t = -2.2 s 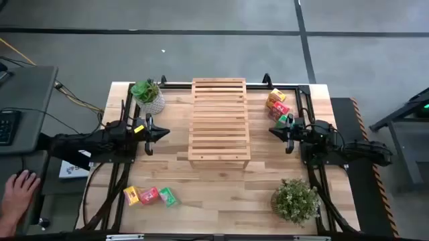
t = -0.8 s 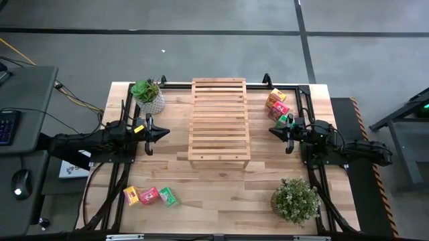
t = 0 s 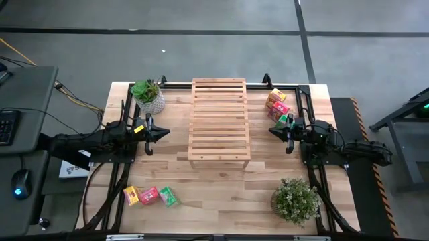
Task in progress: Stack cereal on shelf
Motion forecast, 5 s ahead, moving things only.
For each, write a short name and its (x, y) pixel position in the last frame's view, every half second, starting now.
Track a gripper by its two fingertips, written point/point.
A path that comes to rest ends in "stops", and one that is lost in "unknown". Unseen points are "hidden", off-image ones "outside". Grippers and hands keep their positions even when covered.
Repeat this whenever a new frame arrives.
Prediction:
robot's right gripper: (269, 130)/(269, 130) (269, 130)/(269, 130) (269, 130)/(269, 130) (280, 113)/(280, 113) (274, 102)/(278, 98) (286, 127)/(298, 117) (281, 130)/(292, 121) (282, 130)/(292, 120) (281, 131)/(290, 122) (283, 130)/(289, 124) (286, 136)/(289, 132)

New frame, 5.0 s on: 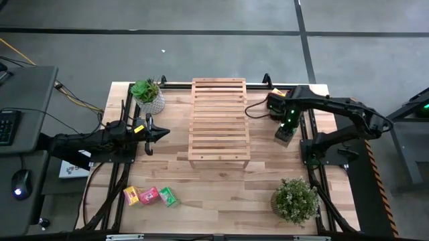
green cereal box: (284, 133) (267, 100) (249, 79) (237, 78) (235, 79) stops
robot's right gripper: (286, 136)/(289, 132) (275, 104)/(276, 99) (251, 81)/(254, 76) (243, 85)/(246, 79) (242, 87)/(244, 79) (239, 89)/(243, 78) (242, 85)/(246, 75) (249, 79)/(254, 69) (254, 73)/(258, 67) (250, 71)/(250, 71) (240, 74)/(240, 74)

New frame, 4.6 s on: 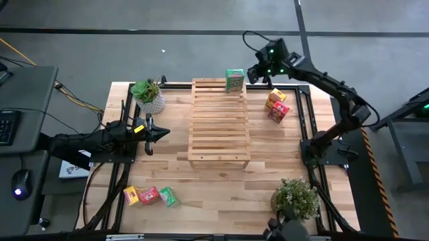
robot's left gripper: (170, 131)/(170, 132) (170, 131)/(170, 132) (170, 131)/(170, 132) (170, 131)/(170, 132) (170, 131)/(170, 132) (170, 131)/(170, 131) (150, 106)/(150, 106) (193, 97)/(193, 97) (218, 91)/(218, 91) (223, 93)/(223, 93) (224, 91)/(224, 91)
robot's right gripper: (247, 71)/(248, 71) (239, 75)/(239, 75) (239, 84)/(239, 84) (237, 94)/(237, 94) (233, 102)/(233, 102) (255, 101)/(255, 101) (273, 100)/(273, 100) (270, 96)/(270, 96) stops

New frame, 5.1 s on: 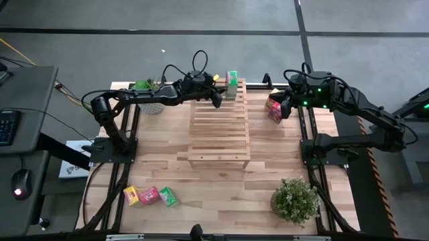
robot's left gripper: (224, 90)/(224, 90) (227, 90)/(227, 90) (228, 92)/(228, 92) (229, 93)/(229, 93) (226, 89)/(226, 89) (227, 88)/(227, 88) (227, 88)/(227, 88) (228, 88)/(228, 88) (229, 87)/(229, 87) (223, 82)/(223, 82) (208, 86)/(208, 86)

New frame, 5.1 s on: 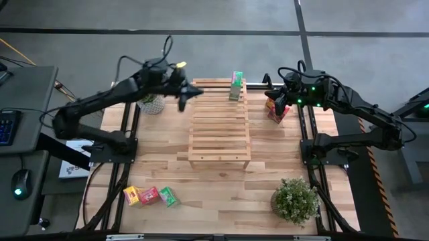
robot's left gripper: (203, 94)/(203, 94) (190, 132)/(188, 138) (191, 148)/(177, 162) (179, 176)/(166, 187) (177, 196)/(165, 208) (171, 197)/(160, 207) (172, 192)/(162, 202) (174, 194)/(164, 204) (174, 193)/(164, 203) (174, 193)/(167, 199) (172, 190)/(166, 197)

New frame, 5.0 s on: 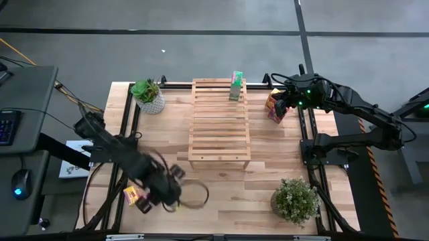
green cereal box: (236, 86) (236, 86) (236, 86) (240, 92) (250, 106) (259, 120) stops
green cereal box: (170, 196) (185, 153) (203, 110) (215, 84) (218, 84) (221, 84) (220, 83) (220, 81) (218, 80) (211, 86) (202, 82)
robot's left gripper: (172, 190)/(166, 197) (176, 78)/(180, 86) (203, 75)/(207, 80) (213, 81)/(218, 86) (215, 82)/(221, 87) (213, 80)/(219, 85) (213, 79)/(219, 85) (218, 69)/(224, 74) (217, 70)/(223, 75) (205, 78)/(213, 82) (196, 74)/(205, 77)
robot's right gripper: (272, 96)/(272, 96) (272, 96)/(272, 96) (272, 96)/(272, 96) (274, 96)/(274, 96) (275, 96)/(275, 96) (272, 98)/(272, 98) (276, 112)/(283, 108) stops

